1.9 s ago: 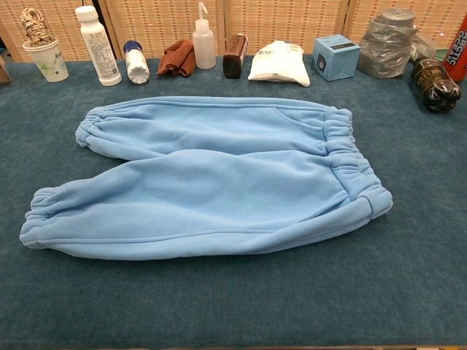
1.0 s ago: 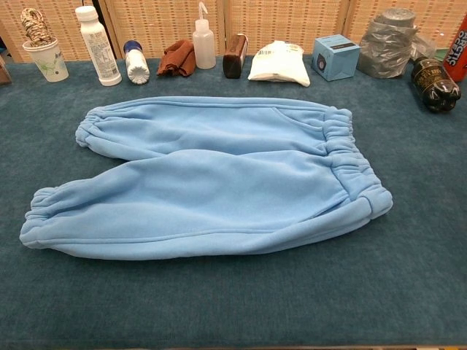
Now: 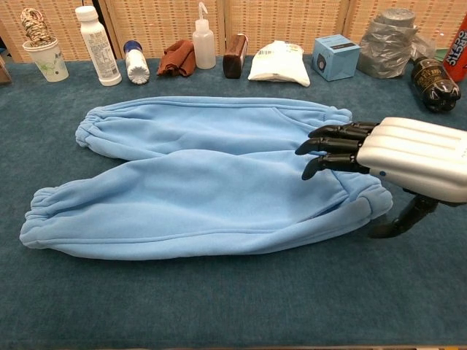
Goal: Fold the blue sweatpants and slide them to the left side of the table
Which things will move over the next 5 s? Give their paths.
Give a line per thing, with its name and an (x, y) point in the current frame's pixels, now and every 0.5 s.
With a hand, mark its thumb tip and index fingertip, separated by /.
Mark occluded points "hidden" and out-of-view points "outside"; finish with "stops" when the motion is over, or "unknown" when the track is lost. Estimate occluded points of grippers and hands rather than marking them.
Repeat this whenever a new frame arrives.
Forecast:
light blue sweatpants: (212, 177) (212, 177) (209, 176) (208, 169) (208, 163) (210, 160) (214, 153) (216, 145) (217, 135) (218, 127) (220, 129)
left robot hand: outside outside outside outside (46, 258)/(102, 158) (70, 247)/(112, 175) (81, 207)/(94, 174) (78, 163)/(82, 138) (82, 130)/(86, 105) (98, 114)/(103, 86) (101, 108)/(111, 69)
right robot hand: (369, 234)/(304, 179) (344, 218)/(316, 194) (333, 204)/(321, 191) (338, 189)/(326, 173) (342, 178)/(331, 160) (347, 174)/(337, 156) (352, 170)/(341, 152) (346, 151)/(337, 134) (335, 122)/(330, 107) (328, 105)/(325, 91) (330, 107)/(321, 75)

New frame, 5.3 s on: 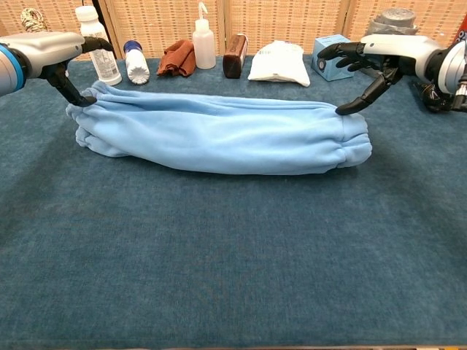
light blue sweatpants: (221, 132) (221, 133) (221, 133) (221, 133) (221, 133) (221, 133) (224, 133) (246, 132) (260, 132) (244, 132) (226, 128)
left robot hand: (96, 100)/(112, 50) (73, 119)/(96, 53) (39, 136)/(68, 60) outside outside outside outside outside outside outside outside
right robot hand: (336, 112)/(318, 56) (366, 103)/(341, 33) (399, 127)/(354, 50) (387, 165)/(325, 93) (349, 174)/(284, 110) (328, 172)/(272, 121) (323, 152)/(293, 132) (361, 138)/(331, 123) (376, 123)/(345, 107) (312, 105)/(287, 89) (238, 94)/(220, 81)

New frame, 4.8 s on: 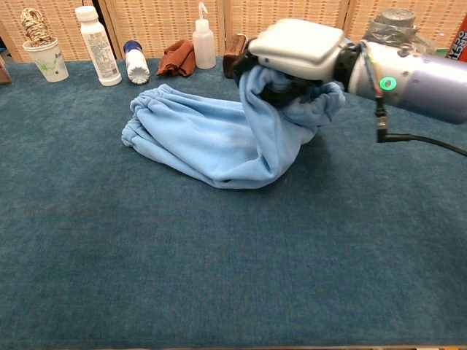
light blue sweatpants: (233, 129) (215, 127) (207, 121) (208, 118) (209, 117) (209, 117) (209, 117) (207, 123) (200, 125) (203, 126) (203, 127)
left robot hand: outside outside outside outside (0, 120)/(20, 33) (63, 113)/(108, 23) (141, 116)/(202, 49) (147, 145)/(202, 86) (133, 157)/(181, 95) (142, 157)/(188, 97) (145, 155)/(190, 99)
right robot hand: (259, 95)/(239, 83) (207, 92)/(190, 78) (192, 100)/(155, 38) (209, 72)/(200, 4) (365, 73)/(398, 0) (447, 87)/(466, 11) outside outside outside outside outside

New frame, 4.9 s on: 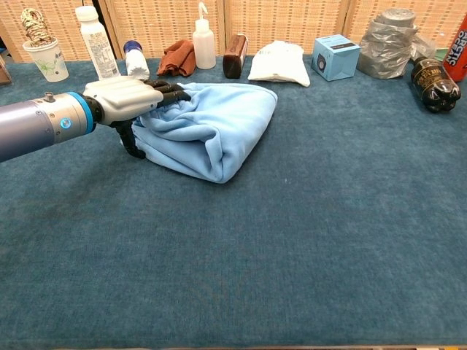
light blue sweatpants: (204, 127) (203, 127) (200, 126) (184, 122) (137, 114) (51, 119) (22, 139) (15, 145) (11, 148) (9, 151) (9, 152)
left robot hand: (145, 157)/(190, 99) (146, 148)/(190, 98) (144, 143)/(185, 96) (129, 124)/(164, 80) (97, 107)/(133, 60) outside outside outside outside outside outside

